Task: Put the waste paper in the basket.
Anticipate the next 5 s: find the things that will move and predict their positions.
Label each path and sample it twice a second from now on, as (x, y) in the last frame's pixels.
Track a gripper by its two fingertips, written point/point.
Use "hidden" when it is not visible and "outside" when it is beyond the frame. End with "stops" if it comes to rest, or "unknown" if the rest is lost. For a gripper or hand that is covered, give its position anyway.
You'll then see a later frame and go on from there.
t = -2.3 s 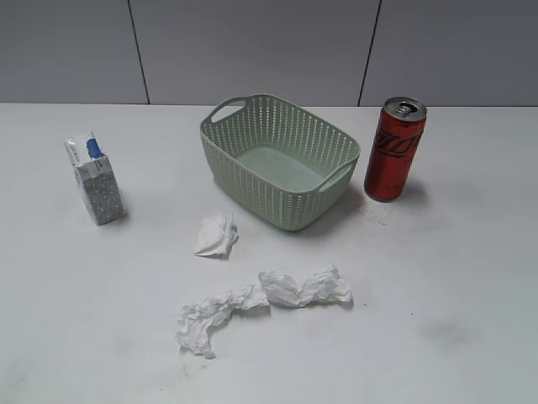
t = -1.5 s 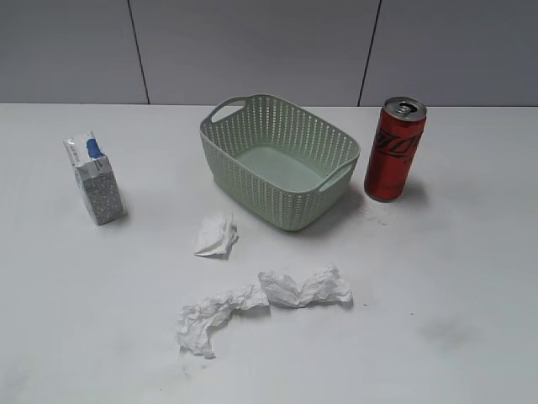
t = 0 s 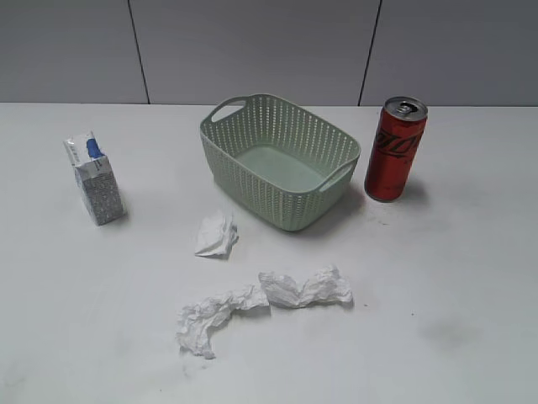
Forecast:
long crumpled white tissue: (215, 315) (215, 315) (215, 315) (216, 314) (216, 312) (217, 310) (211, 293) (253, 154) (263, 67) (265, 85) (253, 130)
robot's left gripper: outside outside (10, 221)/(44, 265) (160, 241)/(185, 286) (193, 287)/(214, 331) (201, 304)/(214, 334) (190, 330)/(191, 331) (232, 190)/(233, 192) (269, 73)/(271, 74) (277, 81)/(280, 82) (257, 118)/(296, 139)

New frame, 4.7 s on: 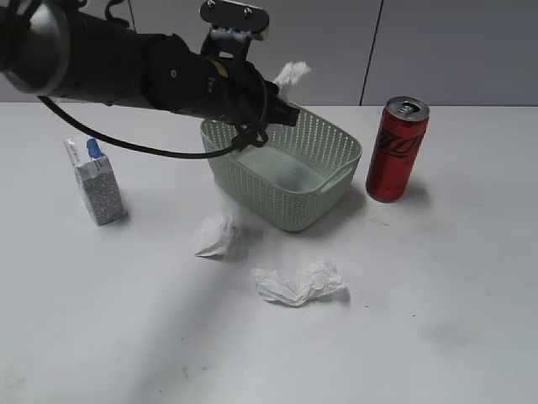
long crumpled white tissue: (267, 103) (246, 144) (247, 151) stops
robot's left gripper: (272, 105)/(285, 112) (253, 130)/(292, 152) (178, 98)/(217, 114) (12, 98)/(59, 113) outside outside outside stops
robot's right gripper: outside outside outside outside outside outside outside outside (483, 294)/(528, 275) (322, 257)/(368, 245) (288, 297)/(333, 286)

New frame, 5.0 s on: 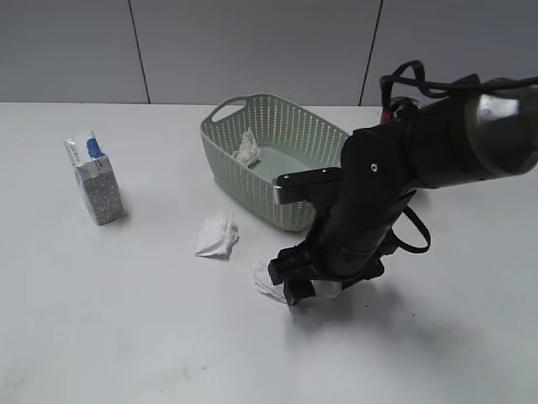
twisted crumpled white tissue: (297, 282) (297, 279) (267, 257) (275, 162) (283, 66) (281, 122) (279, 169) stops
robot's right gripper: (288, 297)/(333, 286) (303, 293)/(316, 289) (288, 275)/(290, 274) (276, 154)/(278, 153) (297, 81)/(299, 81) (275, 129)/(308, 119) (275, 114)/(319, 98) (316, 55)/(362, 47) (460, 81)/(510, 75) (536, 80)/outside outside

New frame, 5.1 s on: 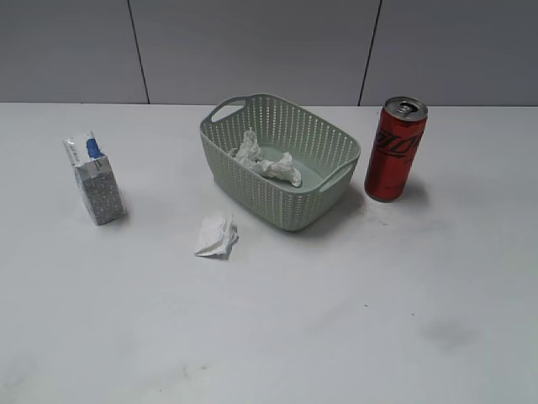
small folded white tissue: (217, 236) (217, 236) (217, 236) (217, 236) (218, 238) (219, 240) (219, 197) (222, 64) hidden (258, 143) (260, 151)
robot's left gripper: outside outside (107, 153)/(145, 184) (180, 192)/(215, 213) (197, 214)/(230, 234) (199, 235)/(227, 252) (207, 222)/(208, 222) (206, 21)/(206, 21) outside (252, 83)/(261, 86) (232, 83)/(279, 101)

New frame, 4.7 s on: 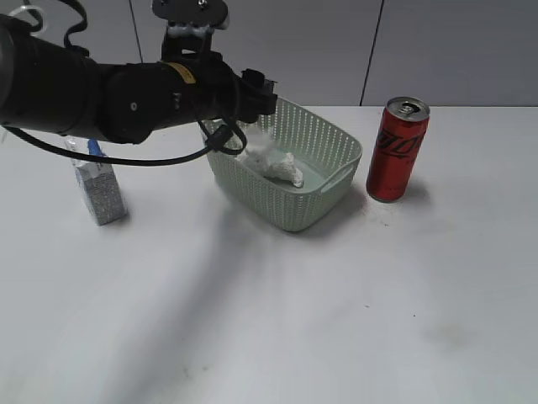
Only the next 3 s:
small folded white tissue: (258, 143) (260, 155) (263, 168) stops
robot's left gripper: (242, 84)/(271, 95) (228, 70)/(276, 88) (136, 43)/(180, 54) (6, 58)/(54, 64) outside outside outside

